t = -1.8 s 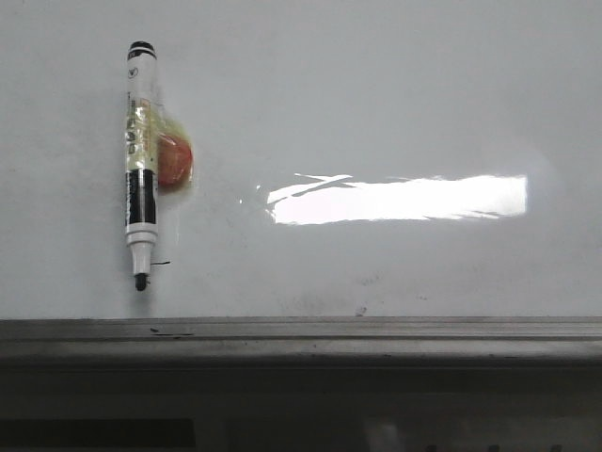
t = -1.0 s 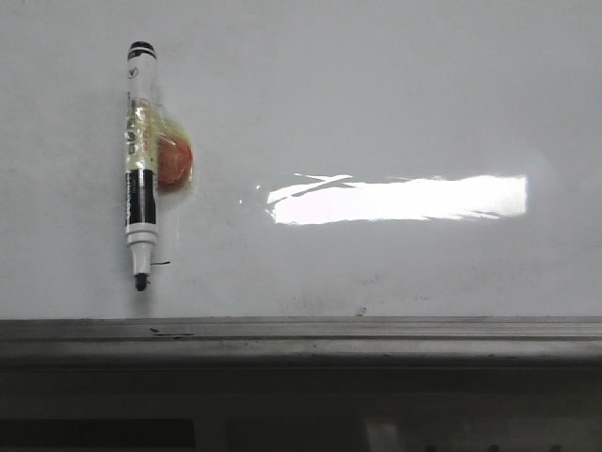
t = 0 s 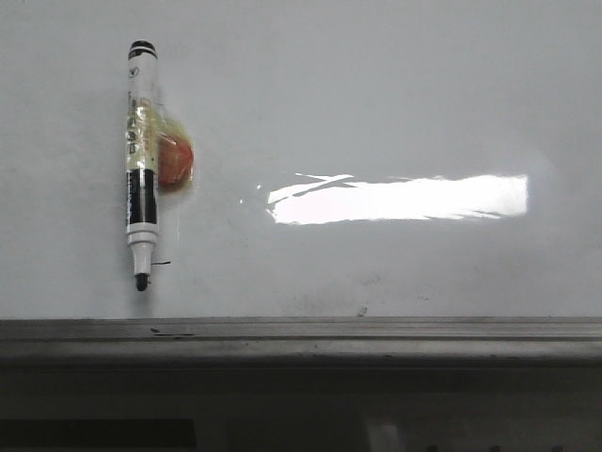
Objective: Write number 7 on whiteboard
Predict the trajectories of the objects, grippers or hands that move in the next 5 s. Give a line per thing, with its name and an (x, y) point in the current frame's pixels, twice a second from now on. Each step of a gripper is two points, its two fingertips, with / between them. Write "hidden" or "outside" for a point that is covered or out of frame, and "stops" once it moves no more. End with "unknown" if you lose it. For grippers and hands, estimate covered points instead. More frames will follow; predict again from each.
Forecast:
black and white marker with taped red magnet: (145, 162) (145, 162) (145, 162) (145, 162) (145, 162) (134, 163) (148, 97) (145, 83) (139, 89) (205, 71) (368, 13)
left gripper: outside outside outside outside (170, 179)/(95, 226) (160, 196)/(126, 220) (167, 134)/(153, 151) (153, 115)/(167, 114) (143, 117)/(173, 103) (145, 122)/(174, 108) outside

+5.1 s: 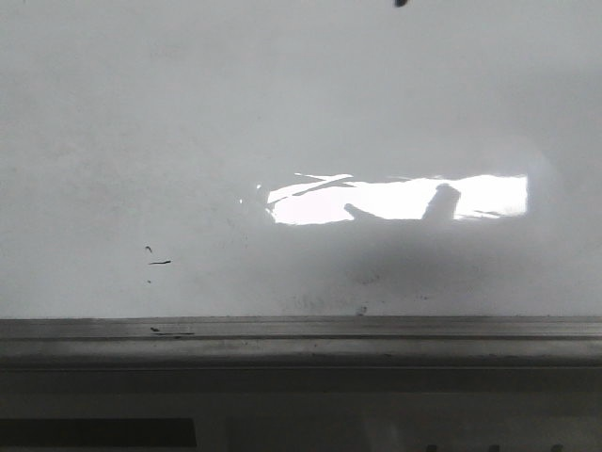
black and white marker with taped red magnet: (401, 2) (379, 23) (302, 9) (257, 30) hidden (220, 8) (277, 14) (322, 26) (371, 26) (448, 45) (436, 165)
right gripper: outside outside outside outside outside outside outside outside outside (392, 4)/(412, 1) (352, 153)/(374, 121)

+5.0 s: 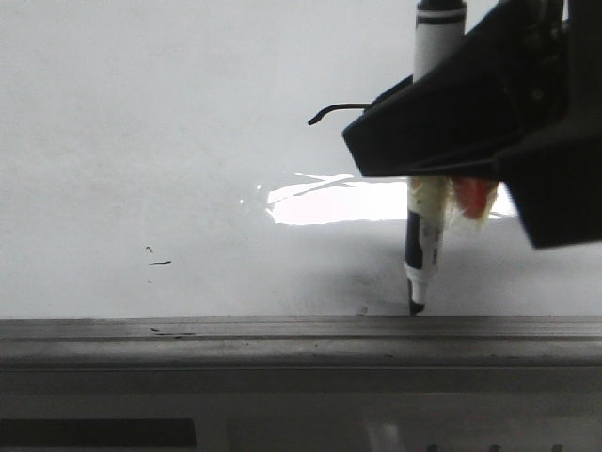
black and white marker with taped red magnet: (436, 165) (527, 65) (448, 75) (369, 80) (362, 80) (359, 80) (351, 88) (305, 106) (218, 123) (176, 121) (183, 136)
left gripper: outside outside (128, 33)/(181, 24) (406, 19)/(374, 28) (450, 132)/(400, 141) (443, 176)/(391, 180) (421, 216)/(374, 216) (356, 230)/(322, 229) (257, 211)/(232, 213) (212, 196)/(190, 202) (217, 187)/(187, 196)

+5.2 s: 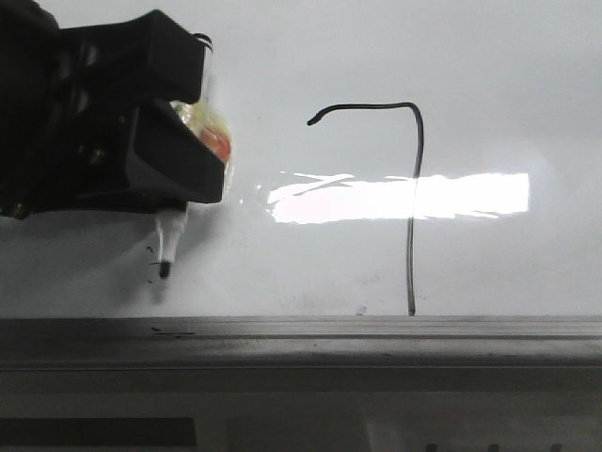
left gripper: (223, 184)/(188, 195) (256, 144)/(150, 174) outside outside outside outside outside outside outside outside outside

